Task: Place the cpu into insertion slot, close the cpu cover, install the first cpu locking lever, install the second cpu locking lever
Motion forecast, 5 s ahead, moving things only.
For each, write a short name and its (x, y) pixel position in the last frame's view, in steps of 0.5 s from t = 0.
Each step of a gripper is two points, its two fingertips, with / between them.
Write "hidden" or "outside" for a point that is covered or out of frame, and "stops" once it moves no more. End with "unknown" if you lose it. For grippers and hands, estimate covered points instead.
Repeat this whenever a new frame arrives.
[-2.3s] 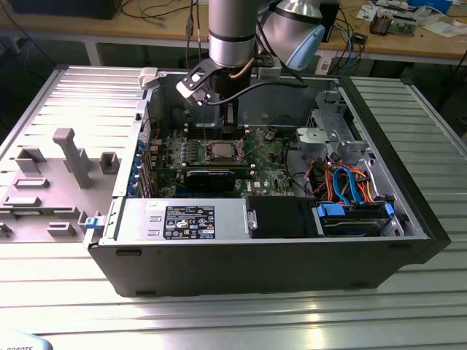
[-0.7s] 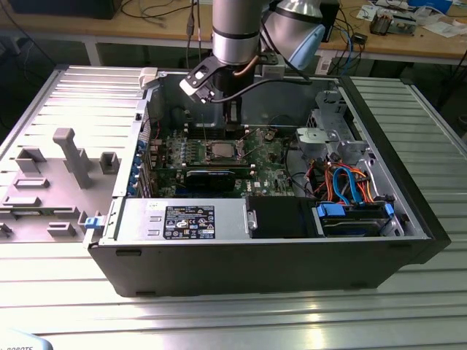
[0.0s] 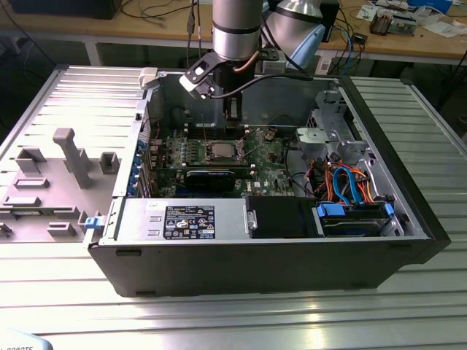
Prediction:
gripper: (230, 134)/(230, 134) (230, 134)/(230, 134) (232, 134)/(232, 134) (234, 134)/(234, 134) (235, 134)/(235, 134) (236, 133)/(236, 132) (239, 133)/(239, 133) (243, 133)/(243, 133) stops

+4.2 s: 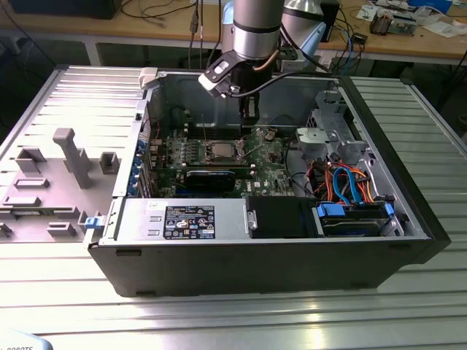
gripper: (245, 133)/(245, 133) (246, 133)/(246, 133) (247, 133)/(247, 133) (248, 133)/(248, 133) (249, 133)/(249, 133) (250, 133)/(250, 133) (252, 133)/(252, 133) (253, 133)/(253, 133) stops

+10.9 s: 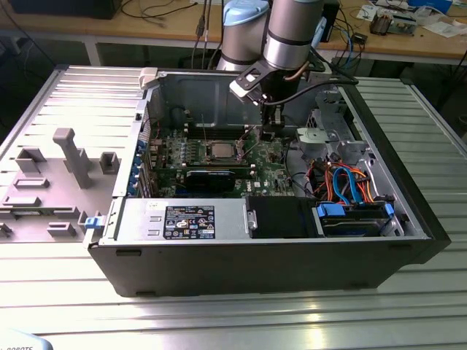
gripper: (265, 139)/(265, 138) (264, 139)/(264, 138) (262, 139)/(262, 138) (260, 138)/(260, 138) (260, 138)/(260, 138) (260, 138)/(260, 138) (259, 136)/(259, 136) (257, 136)/(257, 136) (256, 136)/(256, 136) (255, 136)/(255, 136) (252, 136)/(252, 136)

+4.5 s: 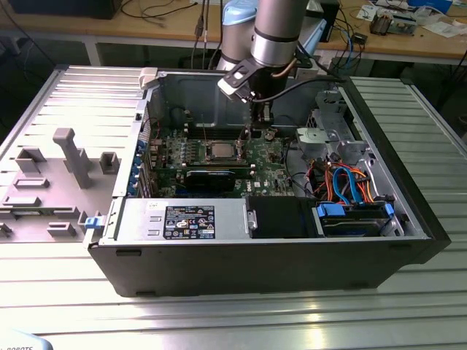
metal cpu socket cover: (243, 139) (242, 139) (240, 139) (239, 139) (236, 141) (232, 143) (228, 146) (225, 148) stops
gripper: (255, 136)/(255, 136) (252, 136)/(252, 136) (250, 136)/(250, 136) (249, 136)/(249, 136) (247, 136)/(247, 136) (245, 136)/(245, 136) (242, 136)/(242, 136) (236, 137)/(236, 137) (229, 139)/(229, 139) (225, 143)/(225, 142) (221, 145)/(221, 144)

